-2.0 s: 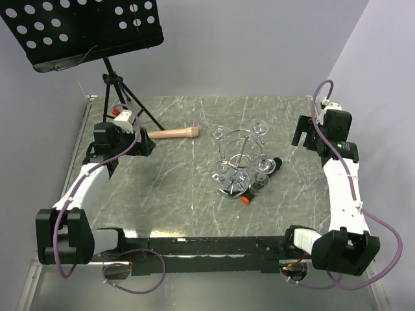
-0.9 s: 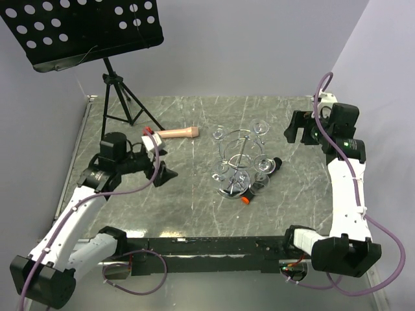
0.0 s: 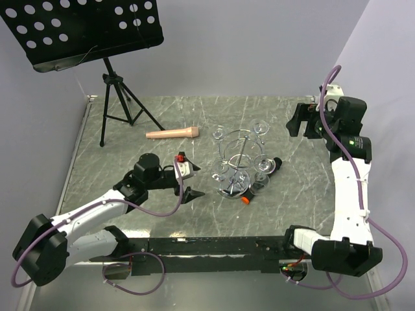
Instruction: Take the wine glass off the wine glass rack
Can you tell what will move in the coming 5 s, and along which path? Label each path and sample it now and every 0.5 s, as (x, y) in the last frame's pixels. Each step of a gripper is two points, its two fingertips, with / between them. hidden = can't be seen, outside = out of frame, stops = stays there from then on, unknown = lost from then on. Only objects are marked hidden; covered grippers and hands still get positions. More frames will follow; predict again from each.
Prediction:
robot's left gripper: (200, 169)/(205, 193) (206, 172)/(210, 195) (210, 173)/(216, 194) (216, 170)/(224, 191) (219, 166)/(227, 187) (219, 165)/(228, 186) (220, 166)/(227, 184) (220, 166)/(226, 183) (216, 169)/(222, 186) (214, 170)/(220, 187) (218, 168)/(224, 186)
robot's right gripper: (288, 124)/(311, 124) (289, 127)/(313, 127) (289, 130)/(312, 129) (289, 130)/(312, 129) (289, 131)/(312, 129) (288, 132)/(312, 131) stops

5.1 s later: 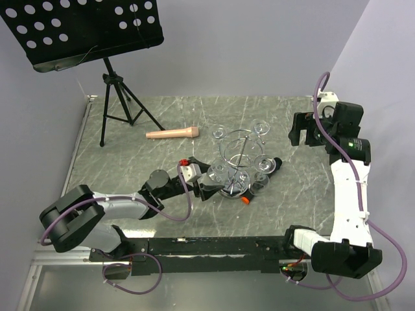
clear wine glass: (217, 176) (200, 180) (172, 155) (158, 140) (152, 152) (149, 159) (146, 160) (147, 160) (158, 158) (168, 168) (174, 180)
robot's left gripper: (218, 168)/(224, 185) (200, 172)/(208, 188) (171, 153)/(183, 163) (165, 151)/(173, 150) (156, 158)/(158, 146) (157, 165)/(156, 148) (157, 167)/(156, 150) (156, 168)/(154, 151) (142, 170)/(143, 149) (111, 166)/(122, 148) (109, 163)/(120, 145)
robot's right gripper: (290, 135)/(314, 133) (291, 135)/(315, 132) (295, 124)/(320, 120) (249, 115)/(269, 95) (191, 149)/(199, 127) (160, 165)/(164, 154) (154, 160)/(159, 153) (157, 154)/(157, 154) (164, 151)/(164, 150) (176, 172)/(177, 172) (178, 176)/(178, 176)

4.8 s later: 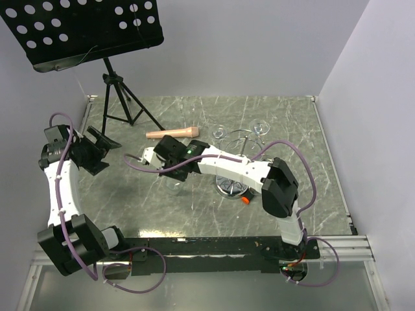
clear wine glass: (173, 180) (176, 180) (177, 180) (177, 180) (177, 180) (177, 180) (177, 178) (162, 162) (145, 148) (133, 141) (133, 142)
robot's left gripper: (108, 164)/(120, 146) (110, 162)/(122, 145) (111, 160)/(125, 146) (154, 160)/(169, 171) (162, 168)/(174, 179) (169, 166)/(175, 171) (172, 168)/(172, 168) (156, 156)/(156, 156) (134, 139)/(134, 139) (121, 137)/(121, 137) (117, 137)/(129, 135)
robot's right gripper: (178, 176)/(178, 175) (179, 178)/(179, 177) (174, 179)/(178, 163) (203, 128)/(215, 109) (284, 99)/(303, 91) (302, 105)/(323, 102) (298, 105)/(318, 102) (296, 105)/(315, 102) (294, 105)/(313, 102) (293, 103)/(311, 100) (290, 102)/(307, 99)

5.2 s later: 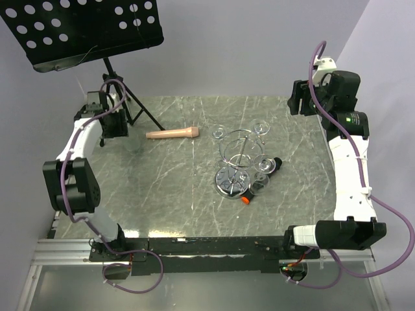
robot's left gripper: (114, 136)/(128, 135) (134, 145)/(148, 148) (180, 149)/(186, 160) (192, 142)/(196, 153) (197, 133)/(204, 152) (209, 134)/(212, 149) (215, 134)/(217, 145) (222, 141)/(223, 150) (224, 144)/(225, 151) (223, 143)/(224, 146) (224, 138)/(224, 140)
robot's right gripper: (289, 102)/(307, 99) (279, 109)/(297, 103) (249, 142)/(255, 127) (245, 143)/(250, 132) (242, 139)/(248, 128) (250, 137)/(257, 126) (254, 136)/(262, 125) (258, 131)/(267, 120) stops

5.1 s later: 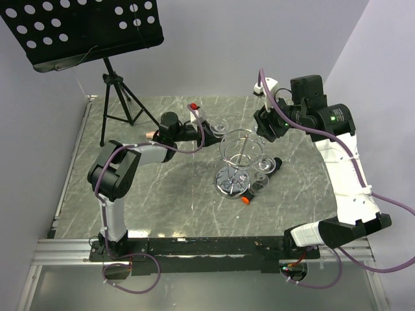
clear wine glass: (219, 133) (208, 127) (200, 127) (185, 127) (180, 142) (176, 145) (176, 145) (176, 145) (176, 145) (173, 137) (165, 138)
robot's left gripper: (224, 136)/(224, 139) (214, 127)/(215, 130) (203, 128)/(204, 130) (186, 120)/(187, 121) (182, 141)/(183, 139) (179, 140)/(179, 137) (179, 144)/(179, 141) (178, 144)/(178, 140) (173, 147)/(175, 127) (160, 140)/(161, 119) (135, 135)/(135, 115)
robot's right gripper: (257, 133)/(266, 122) (257, 132)/(266, 121) (254, 125)/(263, 114) (235, 112)/(245, 96) (210, 155)/(213, 129) (197, 173)/(191, 148) (184, 166)/(179, 143) (180, 162)/(175, 143) (182, 161)/(177, 141) (177, 142)/(179, 120) (163, 145)/(166, 126)

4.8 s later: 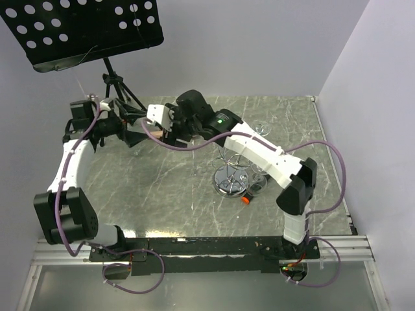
clear wine glass: (170, 133) (162, 142) (157, 143) (155, 139) stops
robot's left gripper: (149, 135)/(149, 114) (123, 140)/(123, 120) (111, 138)/(113, 118) (108, 140)/(109, 120) (107, 141)/(108, 121) (107, 141)/(108, 121) (108, 143)/(109, 123) (109, 144)/(109, 124) (109, 146)/(110, 125) (143, 136)/(154, 127) (194, 140)/(205, 156)
robot's right gripper: (170, 142)/(173, 121) (155, 146)/(160, 128) (148, 145)/(155, 129) (153, 134)/(162, 120) (149, 133)/(158, 120) (146, 133)/(154, 121) (145, 134)/(154, 121) (144, 135)/(153, 122) (142, 133)/(153, 118) (189, 98)/(206, 81) (265, 108)/(287, 100)

